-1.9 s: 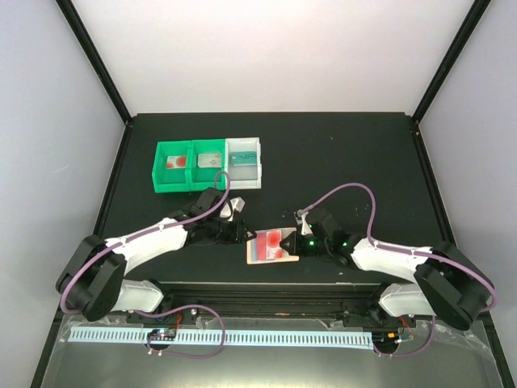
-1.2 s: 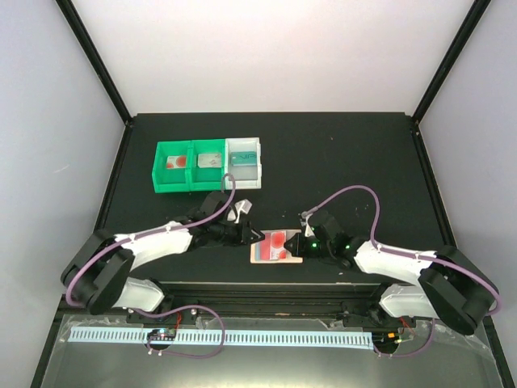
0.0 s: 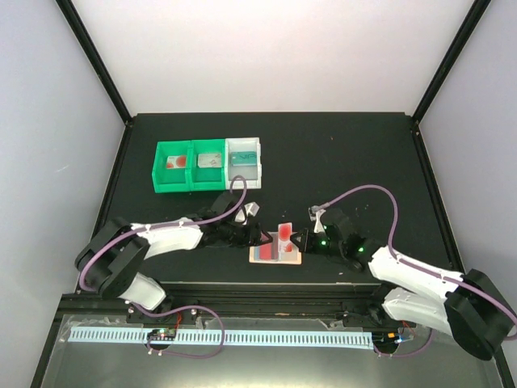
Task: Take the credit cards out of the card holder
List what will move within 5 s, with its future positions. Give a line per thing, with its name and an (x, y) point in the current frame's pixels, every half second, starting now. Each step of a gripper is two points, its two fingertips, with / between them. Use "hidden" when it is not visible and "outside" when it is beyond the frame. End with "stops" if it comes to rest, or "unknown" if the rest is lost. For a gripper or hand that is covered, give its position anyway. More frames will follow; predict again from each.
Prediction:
white card with red circles: (285, 238) (281, 225) (280, 225) (278, 228) (275, 236) (272, 251) (270, 255) (268, 253) (265, 239) (261, 215) (259, 202)
robot's left gripper: (261, 242)/(272, 240) (265, 234)/(274, 231) (269, 233)/(271, 232) (271, 232)/(271, 232) (264, 242)/(264, 242) (258, 255)/(259, 255) (257, 259)/(257, 259) (254, 253)/(256, 254) (235, 224)/(245, 229) (233, 227)/(239, 223) (240, 219)/(243, 215)
robot's right gripper: (291, 238)/(291, 238) (289, 226)/(289, 226) (288, 226)/(288, 226) (289, 229)/(291, 230) (290, 222)/(295, 218) (278, 238)/(282, 233) (274, 243)/(276, 240) (273, 241)/(273, 241) (270, 223)/(270, 223) (272, 202)/(272, 202) (272, 194)/(272, 194)

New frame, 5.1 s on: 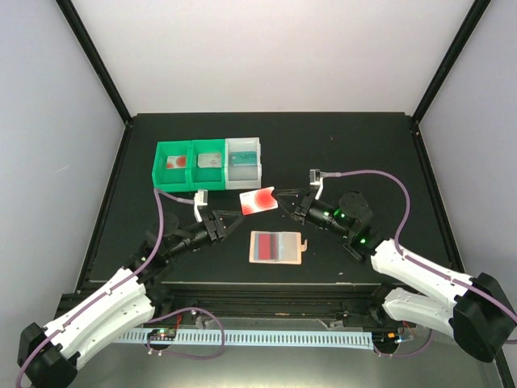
white card with red circles: (258, 201) (259, 204) (259, 207) (257, 206) (253, 205) (238, 201) (210, 187) (186, 174) (173, 162) (174, 156) (176, 156)
robot's left gripper: (241, 218)/(244, 214) (241, 217)/(243, 212) (239, 215)/(242, 210) (241, 213)/(242, 211) (241, 213)/(241, 213) (226, 204)/(227, 204) (199, 192)/(200, 192) (178, 178)/(178, 178) (166, 163)/(166, 163) (166, 157)/(167, 156) (172, 153)/(172, 153)
robot's right gripper: (273, 193)/(273, 193) (272, 196)/(272, 196) (272, 199)/(272, 199) (271, 199)/(271, 199) (273, 201)/(274, 205) (278, 212)/(285, 223) (278, 220)/(288, 226) (276, 222)/(287, 224) (272, 221)/(285, 222) (269, 218)/(284, 220) (266, 216)/(283, 218)

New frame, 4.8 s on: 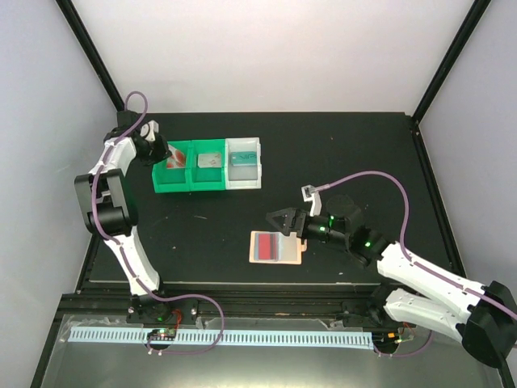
robot's left gripper: (170, 155)/(171, 155) (173, 152)/(174, 151) (170, 150)/(175, 148) (163, 137)/(176, 131) (159, 147)/(180, 133) (180, 165)/(198, 154) (205, 201)/(222, 198) (214, 224)/(230, 221) (220, 232)/(234, 228) (234, 236)/(248, 233) (253, 241)/(264, 237)
robot's right gripper: (267, 217)/(283, 219) (266, 216)/(283, 218) (269, 214)/(287, 216) (273, 215)/(291, 217) (277, 217)/(297, 220) (281, 228)/(296, 228) (281, 233)/(289, 233) (275, 243)/(282, 244) (273, 248)/(277, 248) stops

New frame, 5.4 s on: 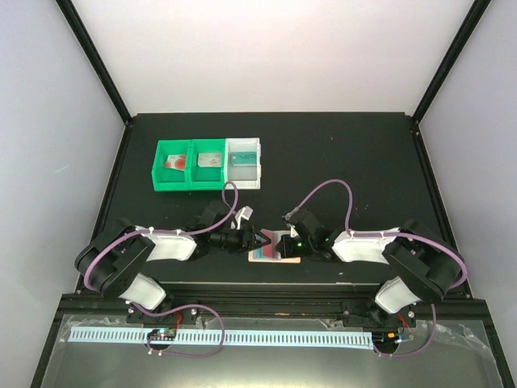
tan card holder: (274, 247) (275, 247) (272, 247) (267, 248) (262, 249) stops
white card with red circles: (268, 244) (270, 243) (267, 244) (261, 246) (257, 245) (261, 245) (268, 247) (272, 248) stops
robot's left gripper: (262, 245)/(270, 242) (264, 245)/(266, 244) (261, 246)/(262, 246) (253, 246)/(253, 246) (249, 247)/(253, 247) (259, 247)/(265, 246) (262, 246)/(270, 246) (256, 241)/(266, 240) (252, 245)/(263, 244) (255, 245)/(265, 243) (259, 246)/(268, 243)
robot's right gripper: (277, 248)/(277, 248) (277, 248)/(278, 248) (280, 246)/(285, 245) (283, 247)/(292, 246) (282, 247)/(288, 247) (282, 248)/(288, 247) (287, 244)/(293, 243) (282, 240)/(287, 240) (277, 243)/(282, 242) stops

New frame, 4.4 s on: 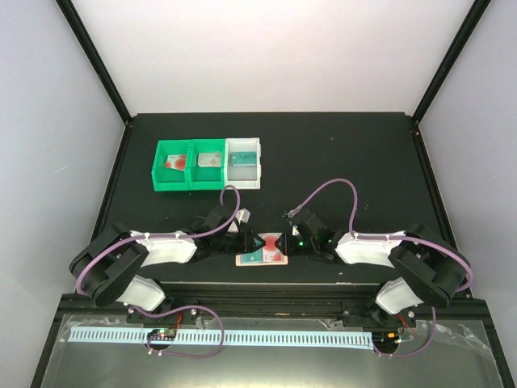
robot's left gripper: (255, 245)/(265, 243) (259, 245)/(267, 243) (260, 246)/(268, 244) (261, 248)/(267, 246) (262, 250)/(263, 250) (261, 250)/(264, 249) (257, 249)/(264, 247) (261, 251)/(267, 248) (262, 252)/(262, 251) (257, 250)/(257, 249) (247, 255)/(254, 252)

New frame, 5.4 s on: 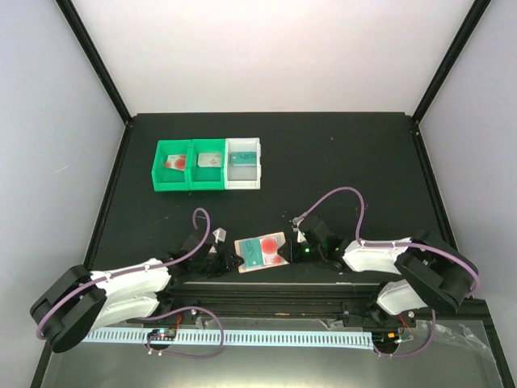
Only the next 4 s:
white card with red circles: (271, 251) (273, 250) (275, 249) (275, 249) (275, 249) (274, 249) (273, 248) (266, 246) (256, 243)
robot's left gripper: (239, 263)/(243, 261) (243, 253)/(244, 253) (239, 247)/(246, 245) (253, 249)/(262, 246) (264, 253)/(270, 251) (267, 253)/(268, 253) (265, 253)/(266, 252) (260, 250)/(260, 250) (248, 248)/(249, 248)

